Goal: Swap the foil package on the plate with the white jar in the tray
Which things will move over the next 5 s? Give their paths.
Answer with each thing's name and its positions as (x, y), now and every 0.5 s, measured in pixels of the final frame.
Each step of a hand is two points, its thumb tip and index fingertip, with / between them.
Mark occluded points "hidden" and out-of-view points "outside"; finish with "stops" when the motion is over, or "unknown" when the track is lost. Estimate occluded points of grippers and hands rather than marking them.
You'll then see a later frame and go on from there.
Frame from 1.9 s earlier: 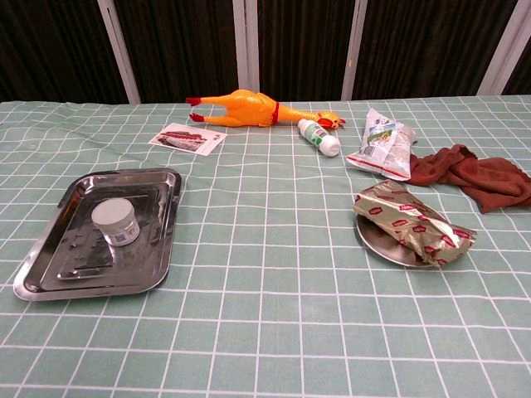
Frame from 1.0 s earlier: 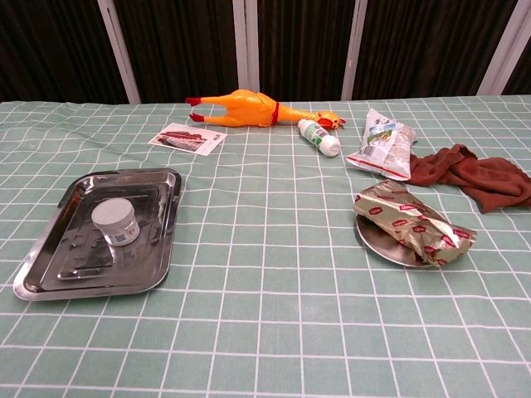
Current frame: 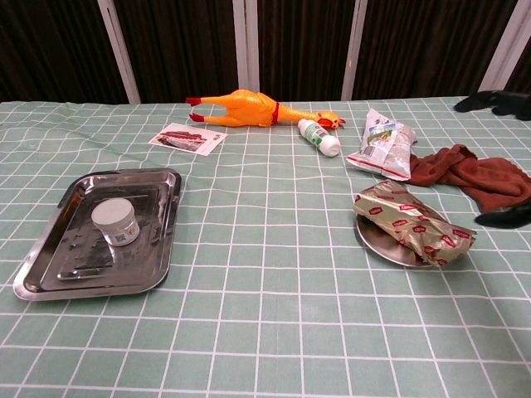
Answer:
gold foil package with red logos: (412, 224) (412, 224) (412, 224) (412, 224) (412, 223) (409, 223) (405, 218) (389, 196) (331, 163) (282, 166) (265, 186)
right robot hand: (476, 220)/(455, 109) (406, 235)/(393, 144) (409, 237)/(402, 153) (404, 235)/(401, 159) (403, 239)/(399, 179) (402, 240)/(401, 190) (399, 233)/(402, 191) (384, 208)/(390, 171) (328, 175)/(332, 137) (282, 179)/(284, 143) (267, 206)/(264, 160)

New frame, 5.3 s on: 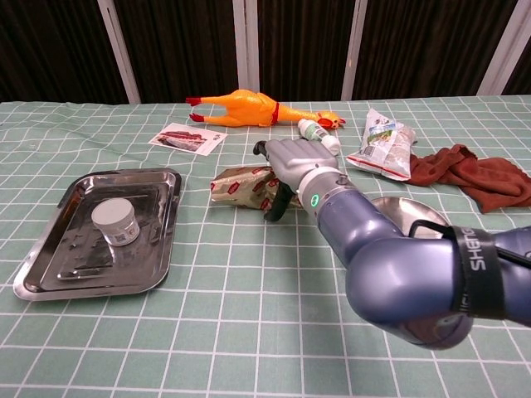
small white jar: (115, 221) (115, 221) (115, 221) (115, 221) (115, 221) (115, 221) (114, 222) (113, 227) (123, 202) (197, 201) (258, 229)
left robot hand: outside outside outside outside (42, 211)/(71, 146) (83, 239)/(124, 182) (97, 249)/(135, 200) (103, 245)/(131, 210) (115, 219)/(139, 185) (190, 220)/(212, 182) (251, 247)/(271, 207)
right robot hand: (266, 218)/(256, 153) (278, 194)/(265, 111) (493, 158)/(493, 53) outside outside outside outside outside outside outside outside

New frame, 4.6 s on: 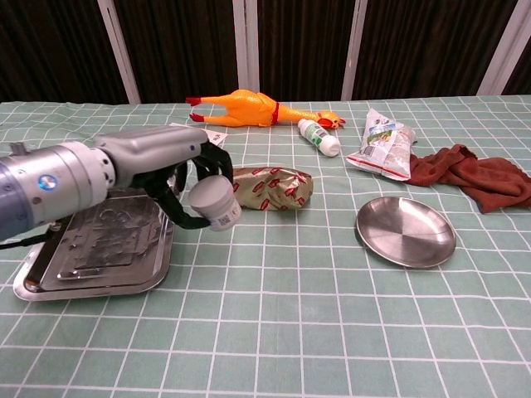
gold foil package with red logos: (261, 188) (261, 188) (266, 187) (266, 187) (266, 187) (268, 187) (277, 182) (256, 161) (110, 145) (80, 194) (86, 224)
small white jar: (215, 202) (269, 235) (279, 248) stops
left robot hand: (208, 222)/(230, 183) (262, 253)/(281, 213) (281, 268)/(314, 212) (258, 179)/(282, 117) (255, 190)/(272, 135) (256, 199)/(267, 153) (275, 193)/(278, 160) (256, 172)/(261, 136) (111, 159)/(127, 119) (79, 205)/(99, 171) (79, 238)/(110, 199)

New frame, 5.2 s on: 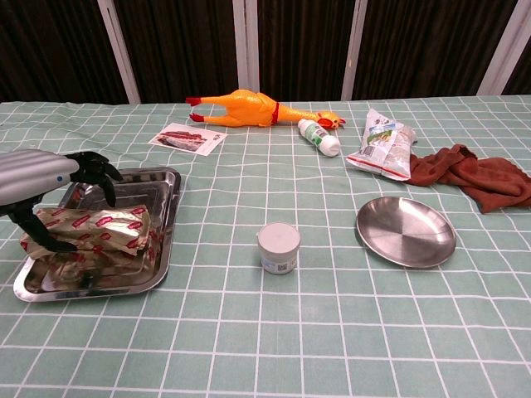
small white jar: (279, 248) (279, 248) (279, 248) (279, 248) (279, 248) (279, 248) (279, 248) (279, 248) (280, 245) (319, 183) (388, 188)
right robot hand: outside outside (494, 248)/(434, 128) (364, 250)/(313, 146) (304, 266)/(263, 186) (293, 266)/(262, 204) (284, 263)/(261, 217) (278, 262)/(261, 226) (278, 259)/(263, 222) (318, 195)/(304, 159) (387, 197)/(373, 166)

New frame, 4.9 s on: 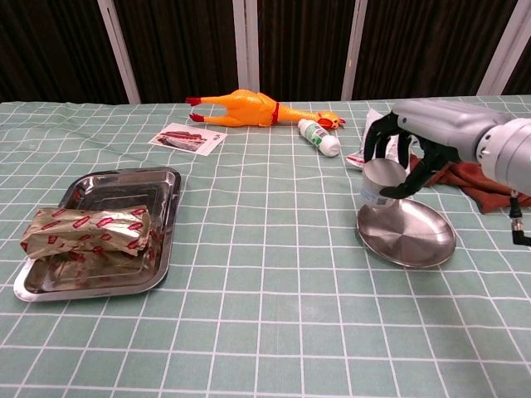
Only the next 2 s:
small white jar: (382, 182) (409, 209) (414, 218) stops
right robot hand: (382, 192)/(368, 161) (410, 217)/(394, 187) (424, 238)/(387, 163) outside outside

